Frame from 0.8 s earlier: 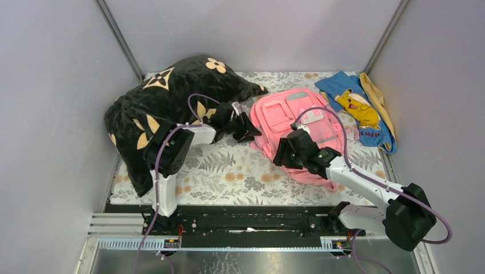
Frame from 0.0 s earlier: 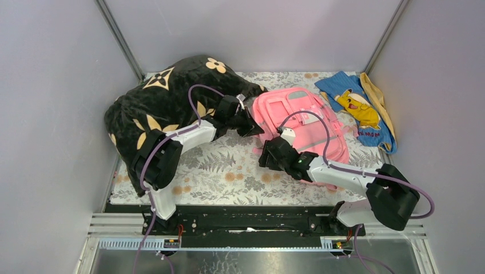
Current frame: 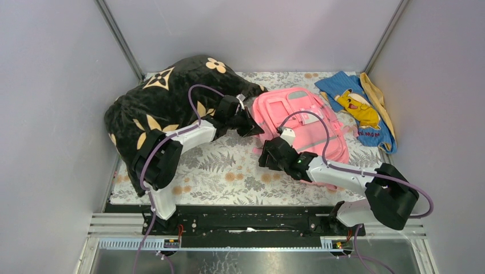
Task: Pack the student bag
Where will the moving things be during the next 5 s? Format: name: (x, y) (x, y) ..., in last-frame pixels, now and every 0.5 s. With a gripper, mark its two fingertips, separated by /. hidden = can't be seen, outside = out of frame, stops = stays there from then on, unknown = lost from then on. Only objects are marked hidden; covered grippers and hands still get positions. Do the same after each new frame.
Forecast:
pink backpack: (300, 132) (299, 127) (298, 126) (296, 124) (294, 123) (291, 121) (292, 127) (290, 127) (287, 127) (277, 129) (276, 131)
robot's left gripper: (263, 131)/(263, 131) (263, 130)/(263, 130) (263, 129)/(263, 129) (263, 129)/(263, 129) (259, 119)/(259, 119) (251, 107)/(251, 107) (246, 127)/(262, 121) (253, 161)/(268, 154) (263, 150)/(263, 150) (229, 135)/(229, 135) (235, 141)/(247, 135)
robot's right gripper: (260, 159)/(273, 161) (261, 152)/(273, 154) (261, 146)/(271, 147) (268, 143)/(268, 143) (273, 153)/(273, 153) (287, 170)/(287, 170) (279, 172)/(279, 172) (275, 170)/(275, 170) (274, 169)/(274, 169) (272, 168)/(272, 168) (275, 175)/(275, 175)

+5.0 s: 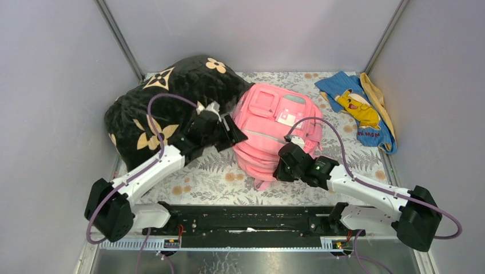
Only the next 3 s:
pink backpack: (277, 131) (277, 131) (269, 129) (262, 130) (261, 130) (258, 131) (255, 135)
robot's left gripper: (236, 144)/(248, 138) (249, 157)/(250, 156) (231, 141)/(231, 141) (213, 139)/(213, 139) (211, 138)/(211, 138) (202, 136)/(212, 132) (175, 82)/(196, 76)
robot's right gripper: (275, 175)/(275, 175) (274, 175)/(274, 175) (277, 168)/(277, 168) (290, 166)/(290, 166) (299, 157)/(299, 157) (299, 147)/(316, 154) (343, 77)/(368, 88)

